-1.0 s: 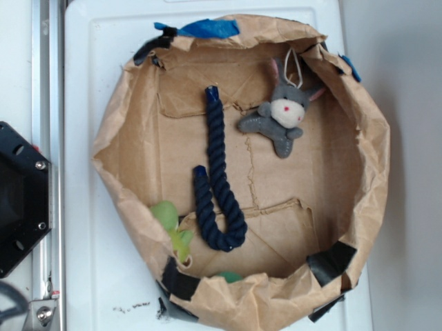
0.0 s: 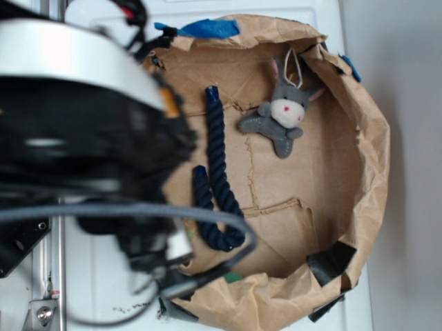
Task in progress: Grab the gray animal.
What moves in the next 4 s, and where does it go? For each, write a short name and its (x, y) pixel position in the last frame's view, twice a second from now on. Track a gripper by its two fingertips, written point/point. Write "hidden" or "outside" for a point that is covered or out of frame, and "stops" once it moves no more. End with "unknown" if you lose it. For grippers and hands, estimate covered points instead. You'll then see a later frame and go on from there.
gray plush donkey: (281, 114) (281, 114) (281, 114) (281, 114) hidden hidden hidden hidden (266, 122)
black robot gripper: (114, 203)/(162, 141) (160, 180)/(204, 127) (206, 157)/(246, 113) (231, 147)/(269, 106) (266, 141)/(300, 100) (272, 134)/(309, 97) (269, 132)/(299, 102) (266, 130)/(289, 106) (262, 128)/(280, 110)

